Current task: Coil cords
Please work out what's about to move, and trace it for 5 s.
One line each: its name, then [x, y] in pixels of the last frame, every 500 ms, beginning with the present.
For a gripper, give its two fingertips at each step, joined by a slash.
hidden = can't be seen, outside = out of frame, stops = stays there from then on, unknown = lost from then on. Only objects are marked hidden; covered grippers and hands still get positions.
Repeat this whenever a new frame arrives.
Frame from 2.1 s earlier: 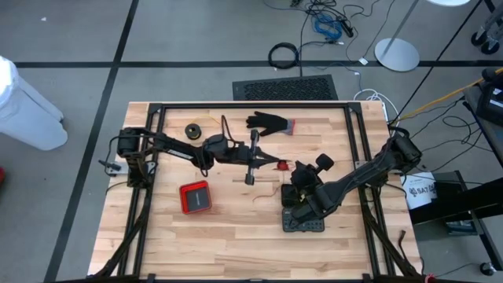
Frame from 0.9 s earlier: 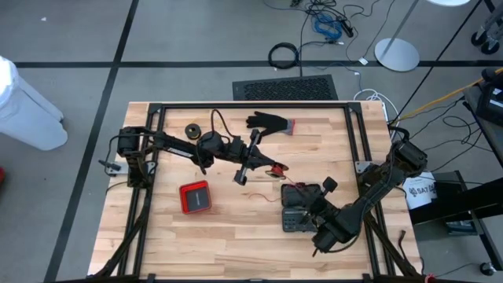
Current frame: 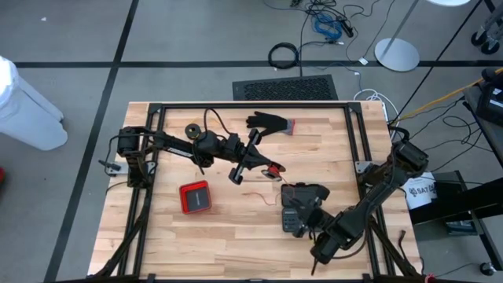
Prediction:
red wire spool: [272, 172] [272, 173] [272, 175] [273, 173] [273, 169] [279, 169] [280, 168] [282, 169] [284, 169] [283, 165] [284, 171]
robot's left gripper: [269, 161]/[269, 161] [270, 163]/[270, 163] [269, 164]/[269, 164] [270, 165]/[270, 165] [274, 161]/[274, 161] [275, 162]/[275, 162] [279, 160]/[279, 160] [279, 163]/[279, 163] [278, 161]/[278, 161] [277, 157]/[277, 157] [279, 164]/[279, 164]
robot's right gripper: [290, 199]/[291, 198] [290, 196]/[292, 194] [292, 198]/[292, 197] [282, 188]/[282, 188] [271, 171]/[271, 171] [277, 166]/[277, 166] [270, 164]/[270, 164] [274, 168]/[274, 168] [281, 169]/[281, 169] [285, 168]/[285, 168] [291, 167]/[291, 167]

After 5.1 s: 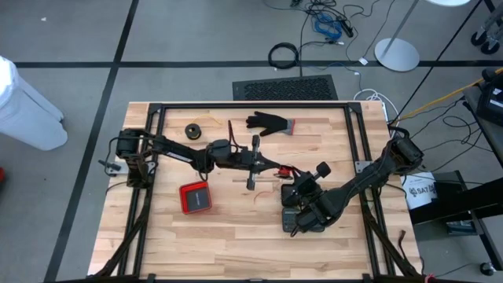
red wire spool: [284, 172] [284, 164] [284, 155] [284, 150] [283, 154] [281, 158] [280, 160] [279, 162] [279, 167] [280, 175] [283, 167]
robot's left gripper: [279, 165]/[279, 165] [279, 158]/[279, 158] [278, 149]/[278, 149] [277, 145]/[277, 145] [278, 148]/[278, 148] [278, 153]/[278, 153] [278, 160]/[278, 160] [277, 157]/[277, 157] [275, 150]/[275, 150] [270, 155]/[270, 156] [256, 152]/[256, 153]
robot's right gripper: [292, 166]/[292, 166] [294, 170]/[294, 170] [287, 165]/[287, 165] [272, 159]/[272, 159] [265, 159]/[265, 159] [277, 166]/[277, 166] [294, 170]/[294, 170] [295, 167]/[295, 167] [286, 165]/[286, 165] [284, 181]/[287, 177] [289, 182]/[293, 177]

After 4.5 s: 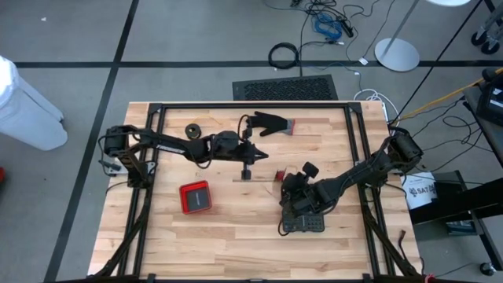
red wire spool: [280, 176] [283, 167] [281, 171] [281, 170] [282, 168] [284, 167] [289, 167] [300, 166] stops
robot's left gripper: [268, 155]/[268, 156] [256, 152]/[256, 153] [271, 163]/[271, 164] [278, 166]/[278, 167] [281, 165]/[281, 167] [279, 164]/[280, 165] [283, 166]/[283, 166] [283, 169]/[283, 169] [284, 168]/[284, 168] [294, 165]/[294, 166] [296, 155]/[296, 161]
robot's right gripper: [285, 181]/[288, 177] [289, 182]/[293, 176] [285, 182]/[290, 177] [283, 185]/[288, 180] [282, 185]/[286, 181] [281, 187]/[285, 183] [281, 188]/[285, 183] [280, 188]/[284, 184] [300, 192]/[304, 188] [312, 191]/[315, 187] [309, 193]/[311, 190]

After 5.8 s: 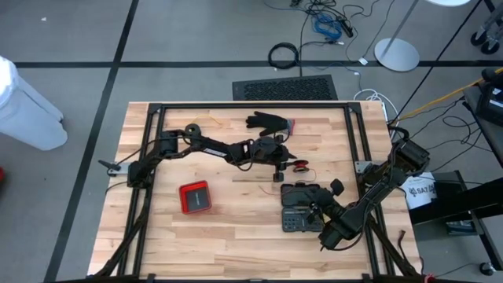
red wire spool: [301, 166] [303, 166] [304, 167] [304, 167] [303, 167] [302, 167] [301, 168] [297, 166] [292, 161] stops
robot's left gripper: [297, 158]/[297, 163] [298, 160]/[298, 163] [297, 162]/[297, 163] [297, 162]/[297, 167] [297, 157]/[297, 162] [297, 161]/[296, 166] [297, 165]/[296, 167] [295, 166]/[295, 166] [291, 158]/[291, 158] [288, 150]/[287, 155] [291, 154]/[290, 159]
robot's right gripper: [306, 191]/[309, 188] [305, 192]/[308, 188] [307, 190]/[310, 188] [316, 179]/[319, 177] [311, 171]/[314, 170] [304, 171]/[307, 169] [301, 171]/[304, 169] [302, 175]/[305, 173] [303, 181]/[306, 178] [302, 181]/[304, 178] [301, 173]/[304, 171]

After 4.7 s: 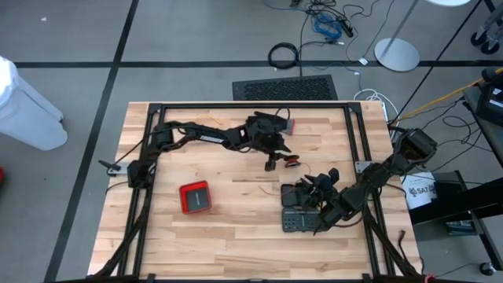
red wire spool: [292, 161] [293, 162] [296, 163] [298, 166] [293, 165] [287, 164] [284, 152] [278, 142] [273, 151] [275, 164] [275, 168]
robot's left gripper: [291, 151]/[290, 157] [293, 153]/[292, 159] [295, 157]/[294, 160] [295, 161]/[295, 161] [288, 160]/[288, 160] [281, 159]/[281, 159] [281, 146]/[281, 146] [272, 128]/[272, 128] [267, 144]/[267, 144] [269, 156]/[269, 156] [272, 160]/[272, 160]
robot's right gripper: [302, 178]/[305, 176] [300, 172]/[303, 170] [297, 171]/[300, 169] [295, 172]/[296, 172] [291, 175]/[291, 175] [293, 181]/[293, 181] [292, 177]/[295, 173] [296, 161]/[301, 156] [287, 169]/[292, 163] [281, 172]/[284, 165] [279, 172]/[280, 171]

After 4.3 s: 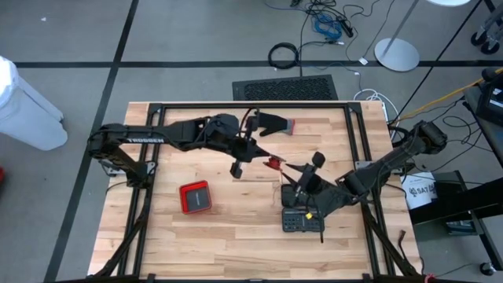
red wire spool: [274, 163] [275, 166] [276, 170] [277, 174] [274, 174] [276, 176] [275, 165] [275, 149] [276, 147] [279, 150] [287, 148]
robot's left gripper: [269, 153]/[269, 153] [271, 159]/[271, 159] [269, 163]/[269, 163] [268, 166]/[268, 166] [273, 166]/[272, 168] [276, 169]/[275, 172] [279, 171]/[279, 172] [275, 141]/[275, 141] [277, 138]/[277, 138] [280, 144]/[280, 144] [286, 141]/[286, 141]
robot's right gripper: [282, 171]/[286, 165] [279, 173]/[281, 169] [282, 168]/[282, 167] [281, 170]/[281, 168] [279, 171]/[280, 170] [279, 171]/[279, 170] [282, 172]/[283, 170] [293, 172]/[294, 170] [290, 164]/[295, 158] [295, 159]/[297, 157] [296, 155]/[296, 155]

